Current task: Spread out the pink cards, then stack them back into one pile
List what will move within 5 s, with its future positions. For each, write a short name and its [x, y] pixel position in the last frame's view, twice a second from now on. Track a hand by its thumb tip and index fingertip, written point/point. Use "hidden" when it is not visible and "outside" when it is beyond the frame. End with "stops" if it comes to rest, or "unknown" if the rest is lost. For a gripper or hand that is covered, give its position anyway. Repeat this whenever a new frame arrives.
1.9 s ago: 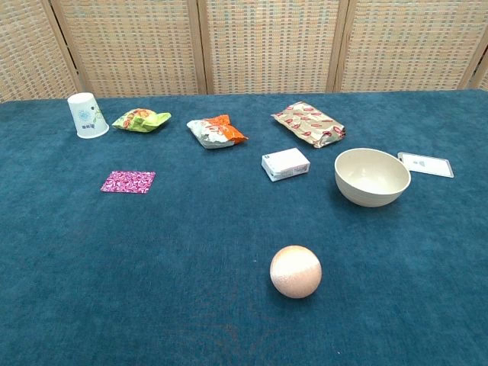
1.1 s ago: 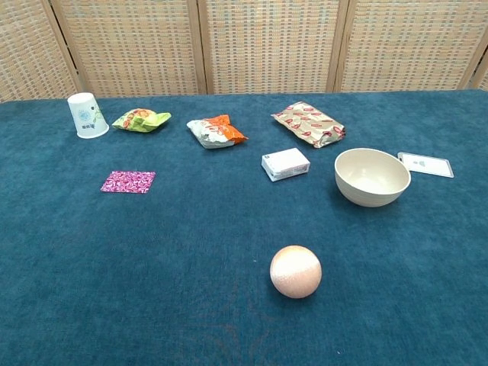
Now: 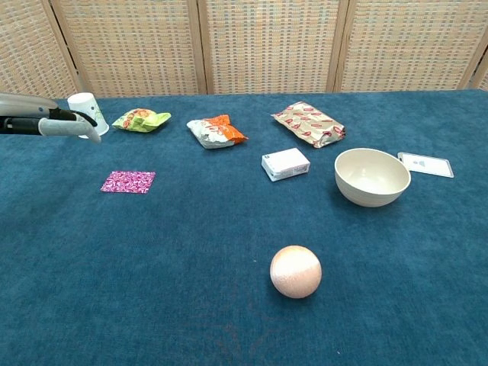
pink patterned card: [128, 181] [128, 181] [128, 181] [128, 181] [128, 182] [126, 189] [122, 201] [121, 216] [121, 224] stops
robot hand: [91, 128]/[99, 141] [111, 156]/[121, 154] [120, 169]/[129, 167] [136, 176]/[142, 173] [142, 185]/[148, 180] [138, 198]/[146, 190] [130, 215]/[142, 203] [125, 234]/[142, 217] [126, 220]/[144, 202] [124, 194]/[136, 181] [127, 201]/[136, 188]

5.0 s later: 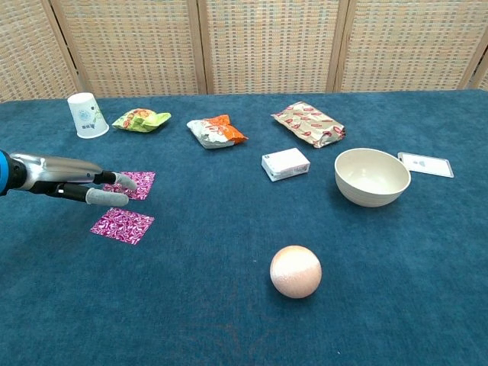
pink patterned card: [127, 186] [127, 187] [116, 196] [82, 207] [59, 212] [55, 213] stops
robot hand: [127, 201]/[136, 188] [129, 203]/[137, 191] [111, 216]/[124, 201] [75, 226]/[91, 210] [50, 226]/[67, 210] [38, 191]/[71, 138] [63, 170]/[99, 120] [98, 169]/[117, 139] [110, 174]/[124, 150] [108, 182]/[126, 158] [110, 188]/[127, 165]

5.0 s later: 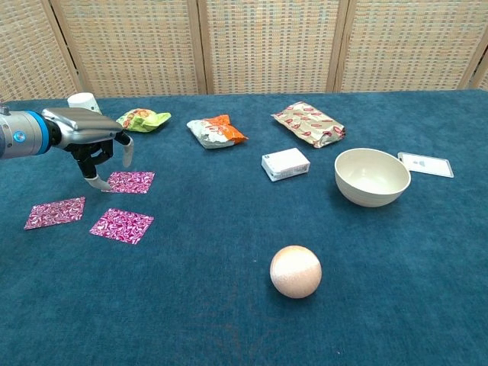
pink patterned card: [128, 182] [128, 182] [129, 182] [129, 182] [129, 182] [129, 182] [131, 182] [132, 183] [131, 180] [115, 178] [83, 183]
robot hand: [110, 188]/[127, 165] [117, 191]/[131, 170] [118, 195]/[133, 172] [118, 193]/[135, 169] [118, 194]/[135, 170] [118, 194]/[135, 170] [118, 192]/[133, 171] [119, 192]/[133, 171] [118, 189]/[132, 168] [101, 188]/[116, 166] [69, 194]/[84, 172]

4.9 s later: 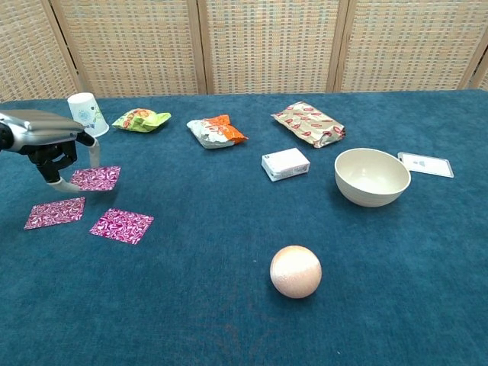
pink patterned card: [94, 178] [40, 203] [42, 202] [52, 205] [51, 211] stops
robot hand: [80, 189]/[95, 168] [23, 216]/[41, 190] [25, 214]/[43, 189] [36, 217]/[52, 193] [36, 219]/[56, 191] [49, 219]/[73, 186] [78, 221]/[106, 186] [101, 234]/[130, 201] [108, 240]/[135, 207] stops

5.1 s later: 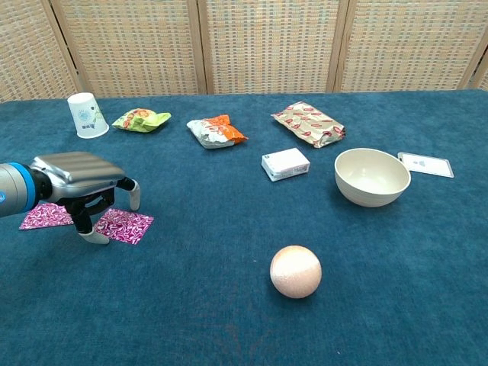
pink patterned card: [122, 226] [122, 226] [122, 226] [121, 226] [121, 225] [104, 214] [72, 205] [58, 208] [56, 213] stops
robot hand: [108, 242]/[134, 210] [110, 240]/[134, 211] [110, 240]/[133, 212] [109, 240]/[132, 212] [109, 238]/[131, 210] [93, 227]/[114, 200] [61, 217]/[80, 191] [48, 220]/[65, 195] [45, 224]/[63, 197] [37, 213]/[63, 175] [0, 149]/[11, 104]

